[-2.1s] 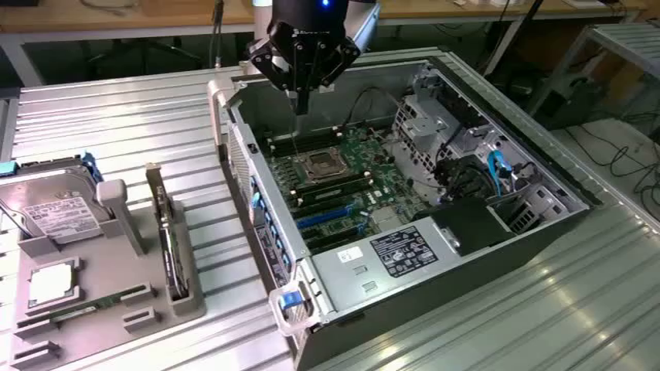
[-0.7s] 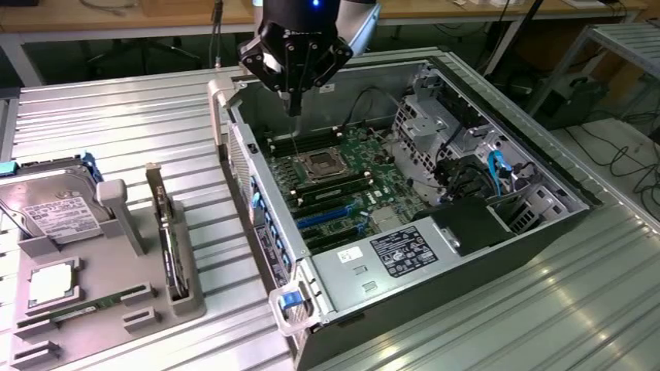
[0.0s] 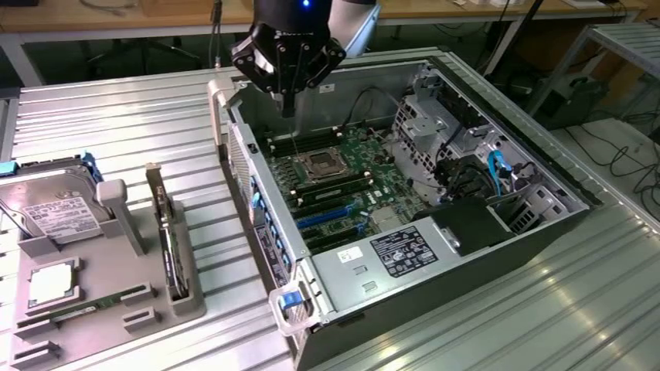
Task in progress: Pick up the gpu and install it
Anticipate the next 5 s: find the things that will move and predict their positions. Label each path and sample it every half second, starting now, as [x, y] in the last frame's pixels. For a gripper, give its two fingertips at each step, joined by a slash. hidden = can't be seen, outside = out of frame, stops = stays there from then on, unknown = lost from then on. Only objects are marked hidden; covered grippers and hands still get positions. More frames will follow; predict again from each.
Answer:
gripper: [287, 112]/[286, 112] [282, 113]/[282, 113] [279, 114]/[278, 114] [275, 114]/[275, 114] [264, 117]/[264, 117] [243, 123]/[242, 123] [237, 124]/[236, 124] [231, 126]/[231, 126] [226, 128]/[225, 128] [218, 130]/[218, 130] [212, 132]/[212, 132]

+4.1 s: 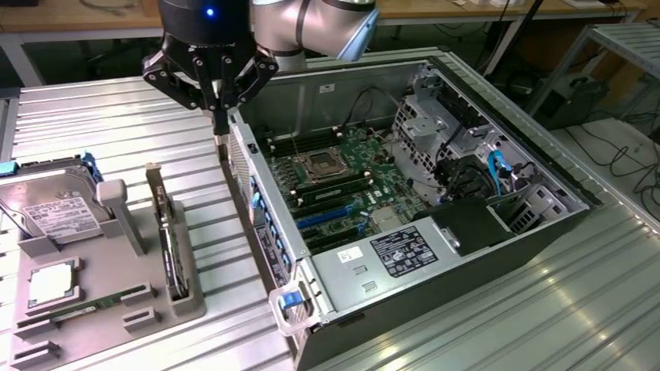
gripper: [223, 129]/[223, 129] [217, 131]/[217, 131] [211, 132]/[211, 133] [202, 135]/[202, 136] [196, 138]/[195, 138] [189, 140]/[188, 140] [180, 143]/[179, 143] [171, 146]/[170, 147] [156, 153]/[156, 153] [145, 157]/[144, 157] [134, 160]/[134, 160]

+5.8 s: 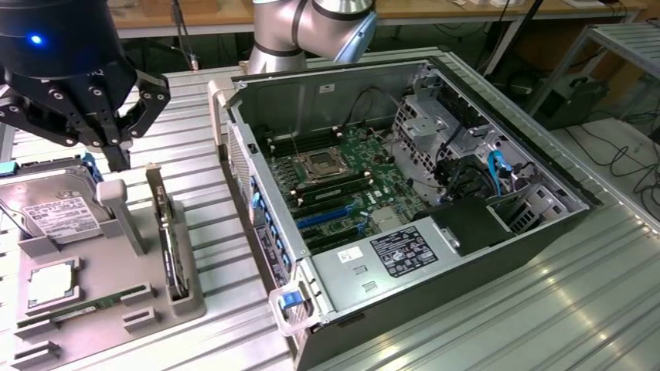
gripper: [122, 164]/[122, 164] [122, 164]/[122, 164] [122, 164]/[122, 164] [129, 163]/[115, 165] [138, 161]/[105, 167] [147, 158]/[94, 167] [155, 158]/[86, 170] [157, 164]/[90, 178] [160, 176]/[94, 191] [162, 185]/[96, 200] [162, 185]/[96, 200]

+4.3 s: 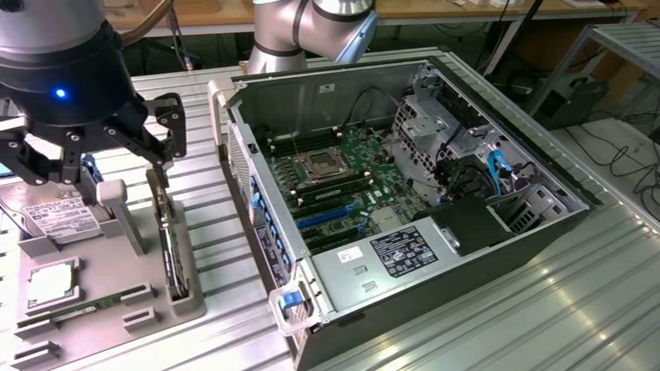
gripper: [162, 184]/[96, 199] [162, 185]/[96, 200] [162, 185]/[96, 200] [163, 187]/[97, 202] [164, 192]/[98, 207] [165, 195]/[99, 210] [166, 197]/[100, 213] [166, 200]/[102, 216] [168, 203]/[104, 219] [169, 207]/[106, 223] [170, 211]/[109, 227]

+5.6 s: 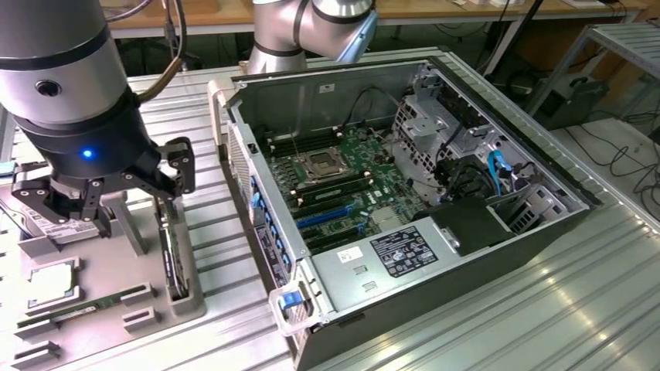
gripper: [171, 214]/[111, 230] [173, 218]/[113, 234] [175, 222]/[117, 238] [178, 225]/[121, 241] [179, 228]/[123, 243] [181, 231]/[126, 246] [184, 234]/[130, 250] [188, 238]/[136, 253] [189, 242]/[138, 257] [190, 245]/[140, 260] [191, 247]/[141, 262]

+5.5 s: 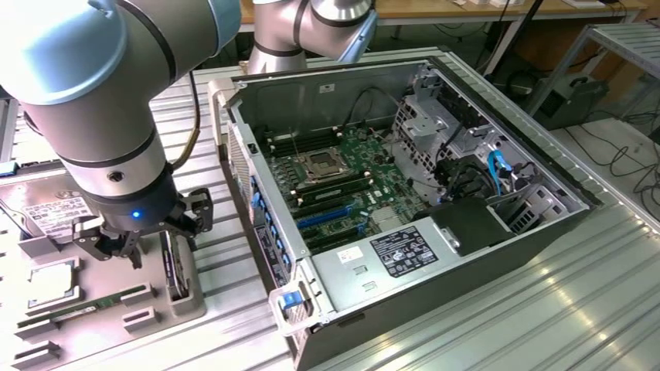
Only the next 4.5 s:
gripper: [191, 247]/[141, 262] [190, 244]/[141, 259] [190, 243]/[141, 258] [190, 243]/[141, 258] [188, 245]/[144, 258] [183, 247]/[150, 257] [183, 247]/[150, 257] [181, 251]/[154, 259] stops

